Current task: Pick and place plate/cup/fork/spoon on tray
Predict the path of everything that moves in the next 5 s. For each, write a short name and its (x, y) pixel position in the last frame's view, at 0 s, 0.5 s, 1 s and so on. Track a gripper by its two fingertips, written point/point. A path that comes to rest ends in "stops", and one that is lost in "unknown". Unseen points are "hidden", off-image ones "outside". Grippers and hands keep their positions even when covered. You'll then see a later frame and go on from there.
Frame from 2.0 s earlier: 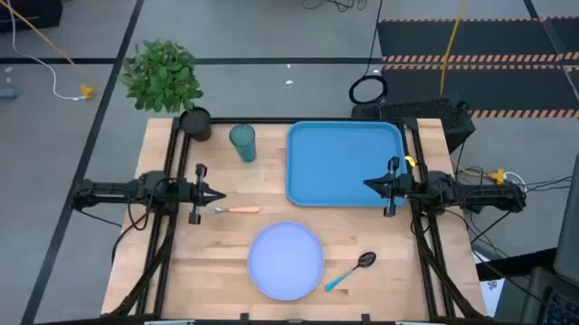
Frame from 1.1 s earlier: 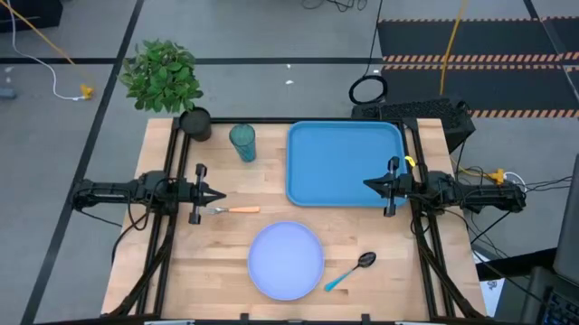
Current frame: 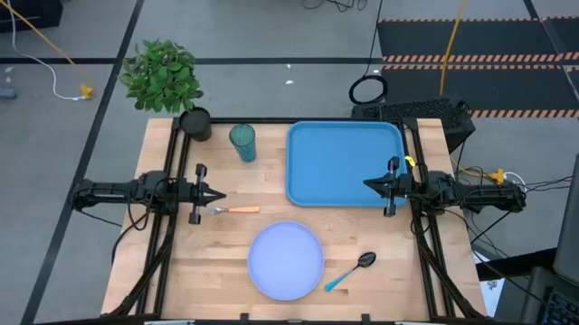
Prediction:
robot's left gripper: (226, 196)/(226, 197) (226, 196)/(226, 197) (226, 196)/(226, 197) (226, 196)/(226, 196) (225, 195)/(225, 195) (218, 186)/(218, 186) (206, 175)/(206, 175) (207, 167)/(207, 167) (216, 168)/(216, 169) (217, 164)/(217, 164) (228, 161)/(228, 162)
robot's right gripper: (363, 184)/(363, 184) (363, 184)/(363, 184) (363, 184)/(363, 184) (363, 184)/(363, 184) (363, 184)/(363, 184) (363, 184)/(363, 184) (363, 184)/(363, 184) (363, 184)/(363, 184) (367, 185)/(367, 185) (364, 167)/(364, 167) (342, 178)/(342, 178)

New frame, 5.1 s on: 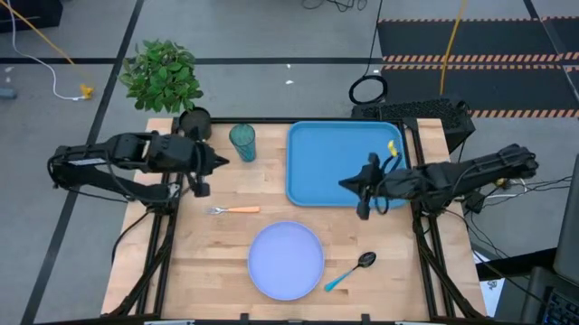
teal translucent cup: (243, 143) (243, 143) (243, 143) (243, 143) hidden (268, 138) (277, 139) (292, 141) (307, 143) (312, 147) (311, 154)
robot's left gripper: (230, 160)/(230, 161) (241, 148)/(242, 159) (239, 136)/(242, 150) (241, 142)/(241, 149) (247, 150)/(247, 151) (260, 152)/(259, 152) (277, 141)/(277, 142) (289, 125)/(289, 125) (300, 147)/(300, 147) (303, 161)/(303, 161) (306, 167)/(306, 168)
robot's right gripper: (340, 185)/(340, 185) (334, 197)/(334, 197) (331, 200)/(331, 200) (330, 200)/(330, 200) (329, 200)/(329, 200) (327, 204)/(327, 204) (326, 213)/(326, 213) (329, 222)/(329, 222) (328, 201)/(328, 201) (334, 184)/(338, 176) (318, 175)/(321, 162)

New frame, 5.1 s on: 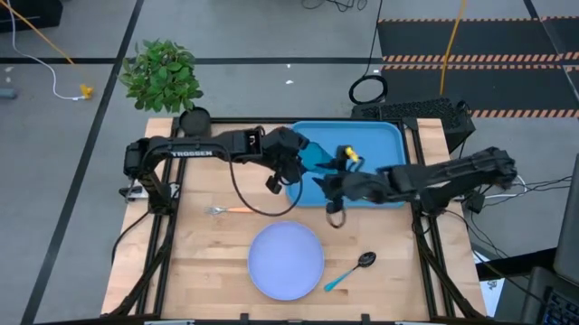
teal translucent cup: (311, 155) (305, 162) (305, 162) (313, 159) (335, 149) (356, 138) (374, 130) hidden (391, 121) stops
robot's left gripper: (305, 169)/(304, 170) (299, 175)/(298, 177) (301, 175)/(299, 177) (310, 168)/(306, 176) (284, 155)/(283, 170) (272, 174)/(272, 184) (276, 186)/(275, 195) (277, 199)/(276, 209) (276, 208)/(273, 218) stops
robot's right gripper: (314, 175)/(316, 163) (313, 177)/(312, 166) (313, 176)/(312, 172) (313, 174)/(313, 174) (326, 172)/(326, 172) (355, 151)/(355, 151) (375, 132)/(375, 132) (386, 122)/(386, 122) (384, 124)/(384, 123) stops

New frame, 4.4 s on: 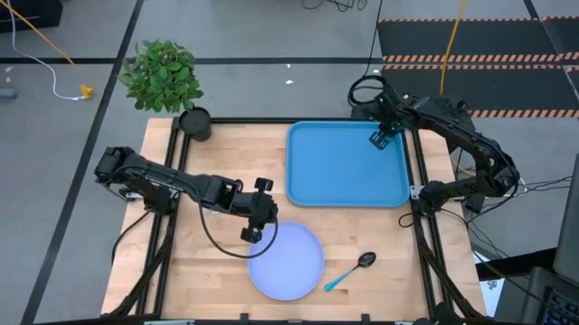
lavender plate: (286, 261) (286, 261) (286, 261) (286, 261) (286, 261) (286, 261) (286, 261) (285, 260) (283, 256) (285, 258) (299, 236)
robot's left gripper: (276, 208)/(273, 218) (276, 208)/(273, 218) (276, 208)/(273, 218) (276, 208)/(273, 218) (272, 217)/(269, 226) (255, 247)/(251, 256) (251, 274)/(240, 288) (254, 271)/(248, 276) (251, 277)/(250, 277) (245, 277)/(245, 277) (279, 241)/(278, 242)
robot's right gripper: (384, 127)/(384, 127) (382, 126)/(382, 126) (381, 126)/(383, 123) (378, 119)/(384, 113) (353, 154)/(357, 145) (329, 221)/(328, 210) (318, 251)/(317, 240) (314, 257)/(313, 246) (312, 261)/(311, 251) (313, 280)/(312, 267) (335, 291)/(335, 277)

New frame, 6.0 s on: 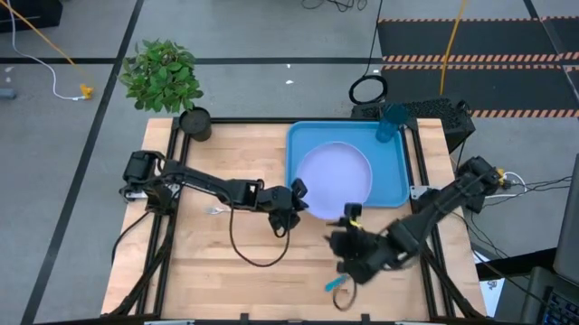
lavender plate: (334, 181) (333, 178) (334, 174) (340, 167) (346, 161) (351, 159) (355, 158) stops
robot's left gripper: (307, 206)/(307, 206) (306, 201)/(306, 202) (309, 195)/(308, 197) (307, 187)/(304, 195) (287, 187)/(287, 197) (275, 186)/(275, 196) (276, 185)/(276, 196) (276, 185)/(276, 196) (272, 194)/(272, 205) (240, 207)/(239, 217) (226, 206)/(226, 217)
robot's right gripper: (327, 233)/(328, 222) (335, 212)/(336, 202) (336, 208)/(336, 208) (339, 199)/(339, 199) (335, 188)/(335, 188) (339, 183)/(339, 183) (341, 184)/(342, 184) (343, 185)/(343, 184) stops

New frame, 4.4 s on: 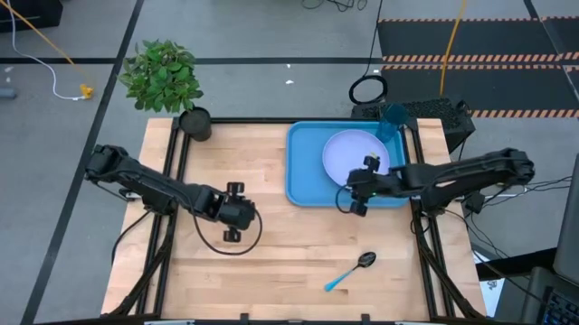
fork with orange handle: hidden (233, 210) (233, 215) (247, 211) (261, 207) (274, 211) (278, 211) (282, 211) (288, 203) (301, 186) (308, 175)
robot's left gripper: (247, 207)/(247, 217) (226, 205)/(226, 217) (228, 213)/(228, 214) (249, 207)/(249, 207) (256, 202)/(256, 202) (271, 206)/(271, 206) (273, 206)/(273, 206) (279, 205)/(279, 205) (280, 203)/(279, 204) (281, 192)/(280, 196) (279, 177)/(280, 182)
robot's right gripper: (345, 189)/(347, 181) (343, 190)/(345, 182) (340, 189)/(342, 181) (316, 191)/(318, 183) (296, 206)/(298, 199) (285, 218)/(285, 211) (280, 220)/(280, 209) (279, 218)/(278, 208) (279, 210)/(279, 208) (294, 183)/(295, 181) (303, 174)/(304, 172)

